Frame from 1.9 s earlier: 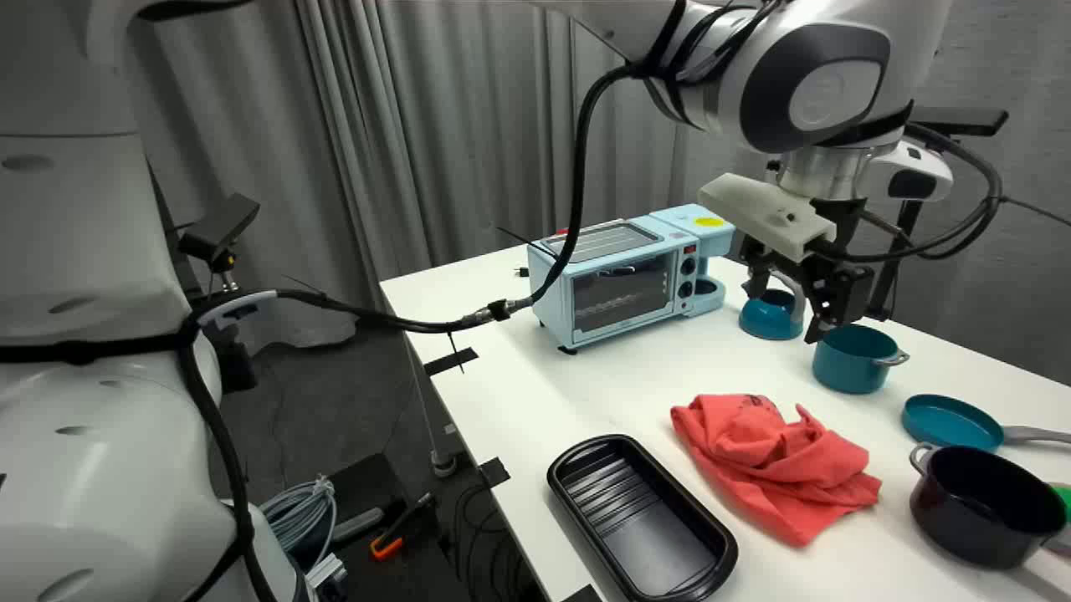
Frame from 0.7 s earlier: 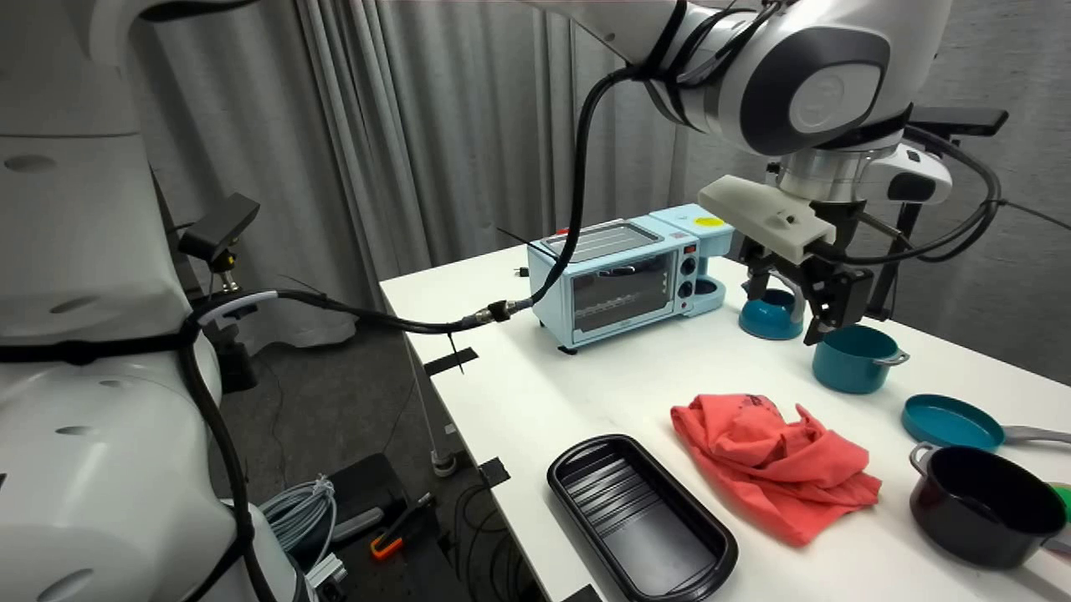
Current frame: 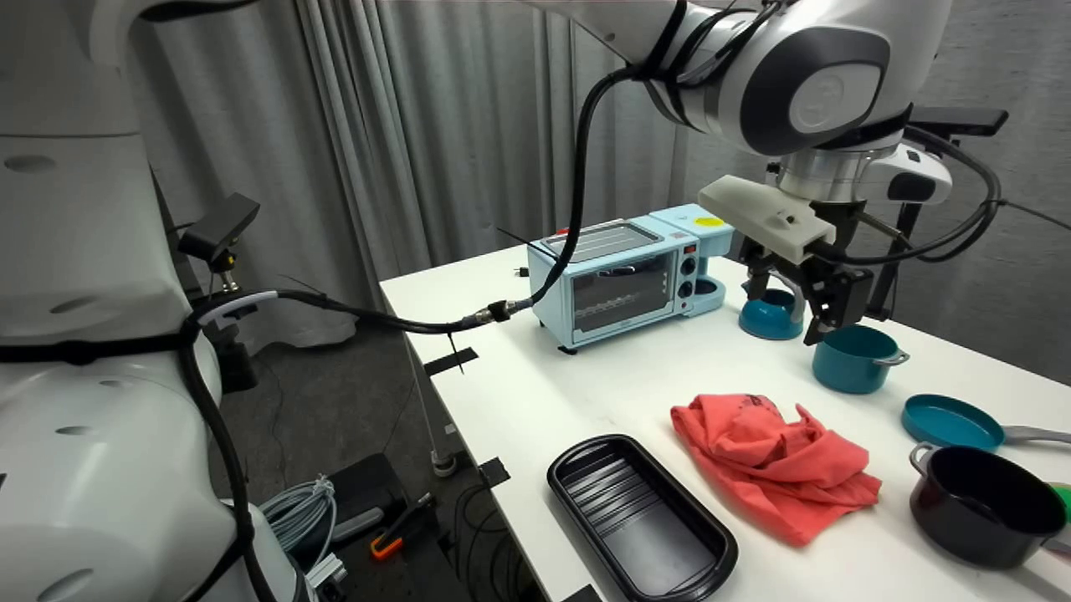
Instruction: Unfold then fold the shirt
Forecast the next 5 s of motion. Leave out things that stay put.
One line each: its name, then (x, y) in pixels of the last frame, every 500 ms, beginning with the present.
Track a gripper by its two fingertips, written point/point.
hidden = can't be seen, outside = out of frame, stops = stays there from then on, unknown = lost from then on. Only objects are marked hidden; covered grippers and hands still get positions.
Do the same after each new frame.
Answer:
red shirt: (775, 463) (775, 463) (775, 463) (775, 463) (775, 463) (775, 463) (775, 460) (771, 442) (758, 430) (750, 427) (745, 426)
gripper: (813, 343)/(759, 303) (813, 344)/(760, 303) (843, 352)/(789, 311) (864, 407)/(812, 363) (835, 471)/(787, 424) (815, 481)/(787, 453) (801, 437)/(793, 431) (786, 365)/(777, 361) (741, 315)/(733, 312) (701, 310)/(694, 307) (679, 297)/(672, 293)

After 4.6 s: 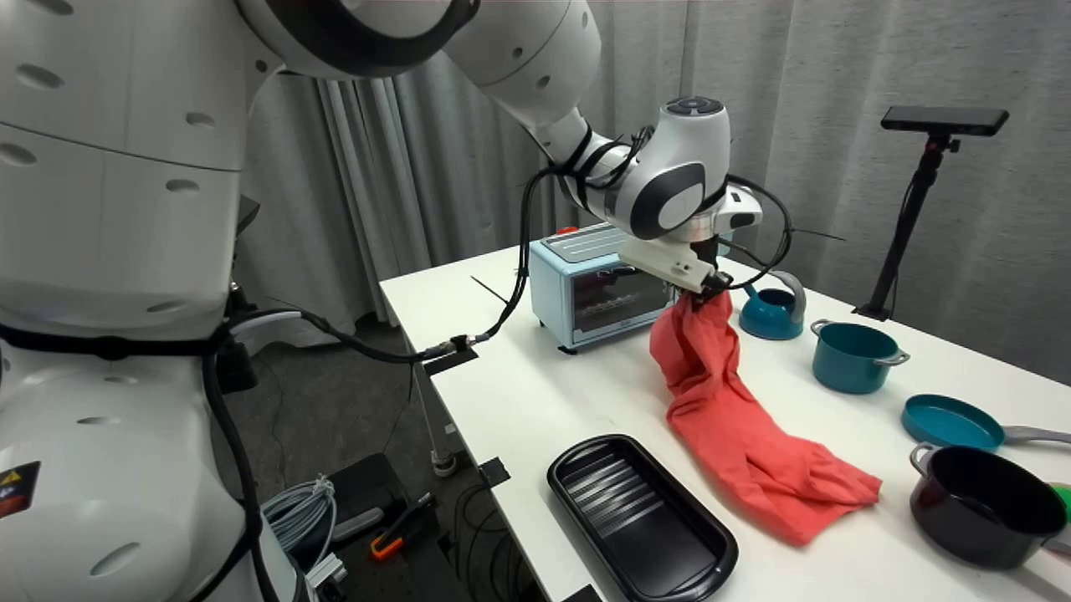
gripper: (695, 308)/(688, 305) (677, 296)/(671, 292) (695, 293)/(666, 277) (712, 296)/(669, 273) (733, 329)/(687, 306) (786, 358)/(734, 332) (840, 390)/(781, 356) (871, 434)/(810, 395) (860, 480)/(803, 437) (854, 505)/(801, 461) (842, 483)/(820, 464)

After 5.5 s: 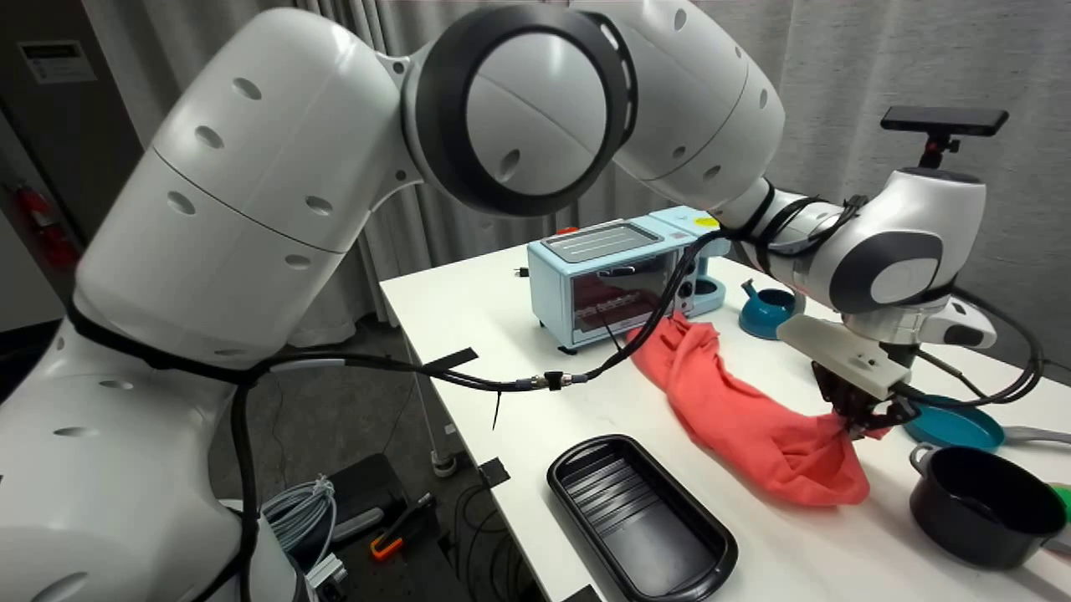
red shirt: (753, 418) (787, 422) (795, 410) (766, 381) (747, 372) (734, 382) stops
gripper: (847, 440)/(842, 437) (880, 406)/(874, 402) (883, 371)/(877, 368) (806, 314)/(801, 312) (766, 296)/(762, 294) (759, 293)/(744, 285) (761, 277)/(723, 259) (787, 295)/(741, 273) (795, 314)/(743, 290) (765, 317)/(714, 291) (758, 317)/(707, 290)

